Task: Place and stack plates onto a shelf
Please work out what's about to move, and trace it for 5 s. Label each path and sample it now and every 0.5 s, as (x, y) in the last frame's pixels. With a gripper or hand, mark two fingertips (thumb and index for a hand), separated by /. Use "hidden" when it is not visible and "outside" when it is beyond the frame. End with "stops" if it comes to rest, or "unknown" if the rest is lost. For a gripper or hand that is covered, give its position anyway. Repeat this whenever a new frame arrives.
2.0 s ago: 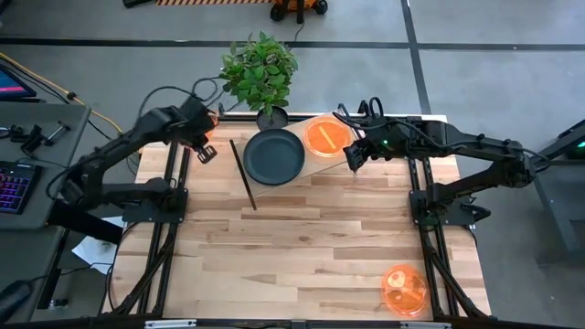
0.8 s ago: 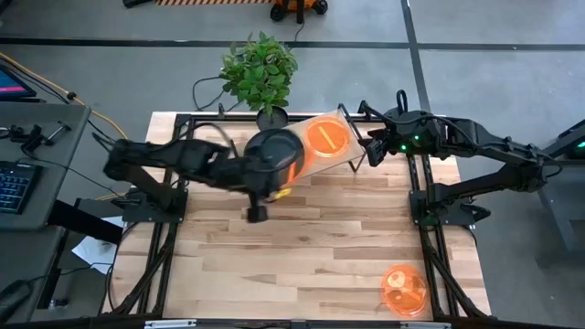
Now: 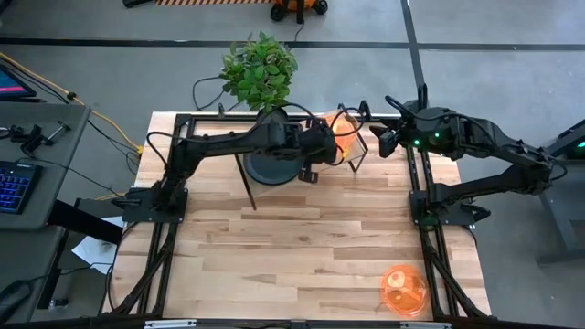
translucent orange plate: (404, 290) (404, 290) (404, 290) (404, 290) (404, 290) (404, 290) (404, 290) (404, 290) (404, 290) (373, 285) (342, 281)
robot's left gripper: (324, 150)/(324, 150) (322, 148)/(322, 148) (322, 147)/(322, 150) (319, 139)/(319, 150) (306, 129)/(309, 140) (268, 137)/(269, 147) (239, 139)/(237, 147) (237, 138)/(236, 147) stops
robot's right gripper: (370, 128)/(379, 122) (371, 127)/(380, 121) (371, 127)/(380, 121) (370, 127)/(380, 121) (364, 137)/(372, 131) (363, 161)/(370, 152) (382, 226)/(388, 217) (402, 270)/(408, 263) (402, 269)/(409, 261) (404, 268)/(407, 265) (368, 266)/(368, 266)

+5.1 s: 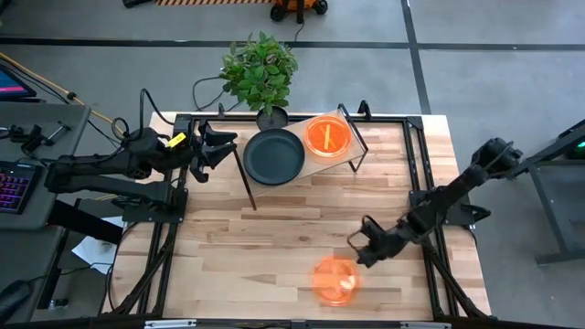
translucent orange plate: (335, 280) (329, 281) (326, 278) (323, 275) (319, 269) (307, 244) (309, 188) (333, 131) (328, 133) stops
robot's right gripper: (358, 263)/(358, 263) (346, 258)/(346, 258) (344, 260)/(349, 257) (337, 265)/(343, 261) (340, 262)/(340, 262) (327, 240)/(327, 240) (326, 163)/(326, 163) (358, 128)/(358, 128) (349, 131)/(349, 131) stops

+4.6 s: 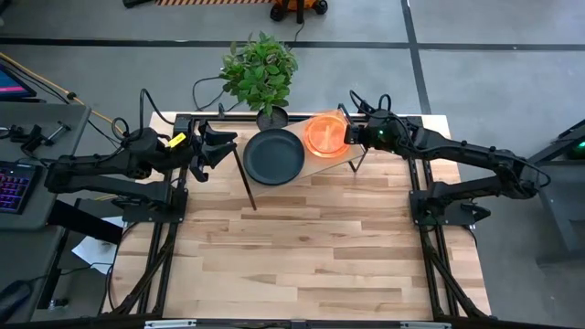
robot's left gripper: (236, 134)/(235, 143) (236, 134)/(235, 143) (236, 134)/(235, 143) (236, 134)/(236, 143) (236, 134)/(236, 143) (236, 135)/(236, 143) (236, 135)/(236, 143) (225, 139)/(224, 146) (225, 154)/(225, 154) (234, 169)/(234, 169) (232, 173)/(232, 173)
robot's right gripper: (348, 131)/(349, 131) (344, 131)/(349, 131) (350, 126)/(357, 126) (346, 154)/(347, 147) (346, 157)/(346, 150) (346, 157)/(346, 150) (346, 158)/(346, 150) (346, 159)/(345, 152) stops

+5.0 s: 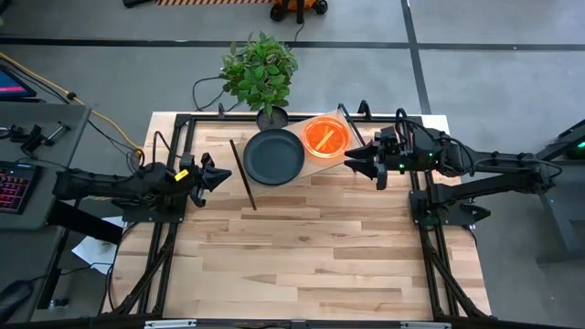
robot's right gripper: (345, 162)/(345, 155) (345, 162)/(345, 155) (345, 162)/(345, 155) (345, 162)/(345, 155) (345, 162)/(345, 156) (358, 167)/(357, 165) (366, 178)/(366, 178) (369, 192)/(369, 192) (368, 196)/(368, 196) (366, 191)/(366, 191) (366, 191)/(366, 191)

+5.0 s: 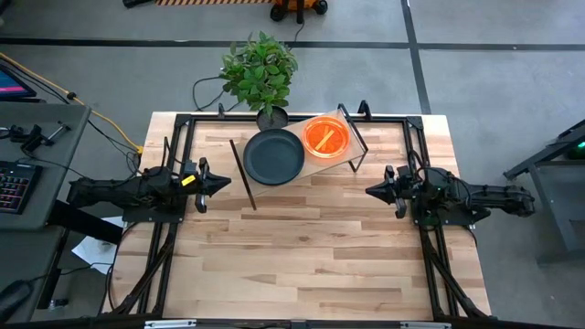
human hand: outside outside (0, 289)/(19, 274) (0, 304)/(24, 290) (0, 306)/(21, 295) (0, 306)/(21, 295) (0, 297)/(16, 286) (0, 294)/(15, 284) stops

